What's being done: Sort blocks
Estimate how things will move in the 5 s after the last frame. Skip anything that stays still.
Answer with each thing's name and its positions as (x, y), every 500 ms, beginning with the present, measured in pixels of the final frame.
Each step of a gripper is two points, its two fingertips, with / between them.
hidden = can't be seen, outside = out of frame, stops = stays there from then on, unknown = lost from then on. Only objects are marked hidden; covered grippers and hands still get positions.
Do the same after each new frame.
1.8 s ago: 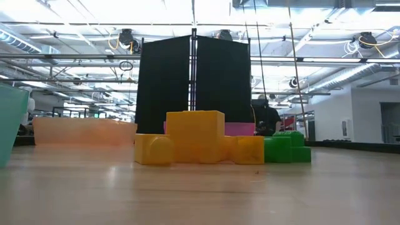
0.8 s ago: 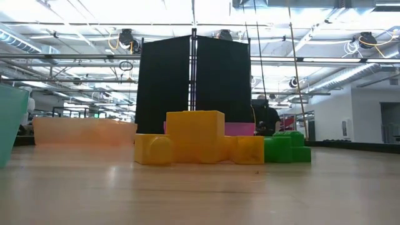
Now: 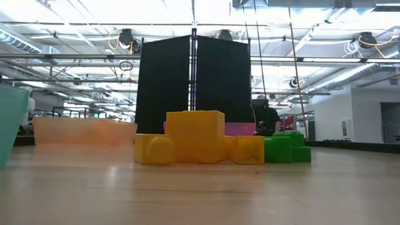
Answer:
short dark green block: (291, 147) (291, 147) (291, 147) (291, 147) (291, 147) (291, 147) (321, 148) (348, 148) (362, 147) (365, 148) (354, 149)
long green block: (264, 149) (264, 149) (264, 149) (264, 149) (264, 149) (264, 149) (276, 149) (285, 149) stops
small yellow block: (244, 150) (244, 150) (244, 150) (244, 150) (244, 150) (244, 150) (240, 150) (236, 150) stops
robot's right gripper: outside outside outside outside (240, 36)/(249, 48) (265, 110)/(288, 113) (280, 144)/(302, 138) (315, 145)/(332, 134) (330, 138)/(349, 126) (359, 170)/(390, 159) (360, 167)/(369, 162)

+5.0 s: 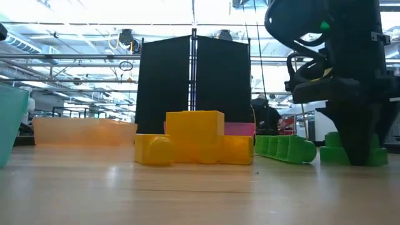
short dark green block: (354, 149) (290, 51) hidden hidden hidden hidden hidden hidden hidden hidden hidden
robot's right gripper: (360, 167)/(369, 162) (291, 76)/(299, 76) outside outside outside outside outside outside outside outside (257, 17)/(274, 28)

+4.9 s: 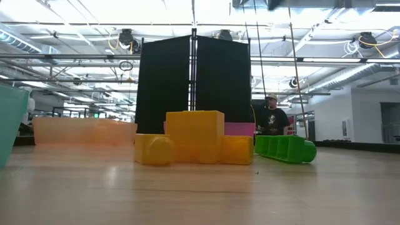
robot's right gripper: outside/(270, 12) (265, 85)/(285, 80) (268, 112)/(296, 120) (265, 151)/(294, 156) (276, 151)/(290, 153) outside/(218, 14) outside outside outside outside outside

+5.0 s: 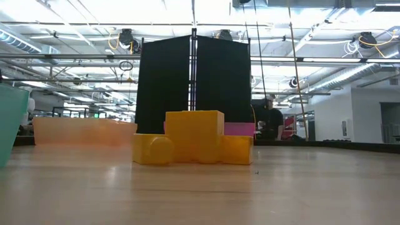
wide yellow block: (195, 124) (195, 124) (195, 124) (195, 124) (184, 124) (183, 124) (182, 124) (182, 123) (172, 132) (156, 147) (156, 147)
small yellow block: (152, 149) (152, 149) (152, 149) (152, 149) (148, 149) (147, 149) (147, 149) (119, 151) (76, 153) (70, 153) (70, 153)
small yellow block: (181, 149) (181, 149) (181, 149) (181, 149) (174, 149) (174, 149) (173, 149) (158, 151) (134, 153) (130, 153) (130, 153)
small yellow block: (207, 150) (207, 150) (207, 150) (207, 150) (196, 150) (195, 150) (194, 150) (192, 150) (192, 150) (196, 151) (196, 151)
small yellow block: (236, 150) (236, 150) (236, 150) (236, 150) (236, 150) (236, 150) (236, 150) (285, 148) (359, 145) hidden hidden
robot's left gripper: outside outside outside outside outside (9, 38)/outside (14, 38)/outside (40, 40)/outside (76, 40)/(57, 14) (100, 33)/(87, 5) (105, 36)/(93, 10)
robot's right gripper: outside outside outside/(234, 13) (223, 67)/(235, 86) (212, 112)/(218, 119) (176, 78)/(198, 102) (166, 105)/(196, 122) (178, 117)/(207, 129) (206, 138)/(230, 141) (260, 98)/(273, 106) (207, 129)/(202, 123)

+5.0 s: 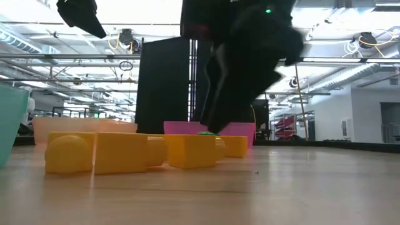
small yellow block: (196, 151) (196, 151) (217, 152) (197, 85) (185, 26) (202, 1) hidden hidden hidden hidden hidden
robot's left gripper: (105, 36)/(93, 10) (104, 36)/(91, 9) (105, 36)/(94, 9) (114, 32)/(108, 6) (136, 26)/(137, 1) (164, 1)/outside outside outside outside outside outside
robot's right gripper: (207, 129)/(202, 123) (193, 131)/(175, 121) (213, 181)/(201, 166) (206, 144)/(205, 142) (172, 26)/(176, 31) outside outside outside outside outside outside

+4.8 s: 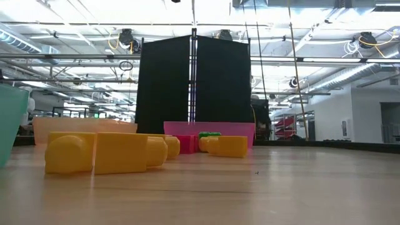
wide yellow block: (152, 147) (152, 147) (152, 147) (152, 147) (152, 147) (152, 147) (152, 147) (152, 147) (152, 147) (156, 147) (161, 147)
small yellow block: hidden hidden hidden hidden (166, 31) (109, 92) hidden hidden hidden hidden hidden
robot's left gripper: outside outside outside outside (162, 55)/(166, 52) (102, 109)/(110, 108) (118, 104)/(127, 92) (144, 95)/(146, 80) (150, 123)/(161, 117) (146, 139)/(163, 134) (159, 121)/(177, 114)

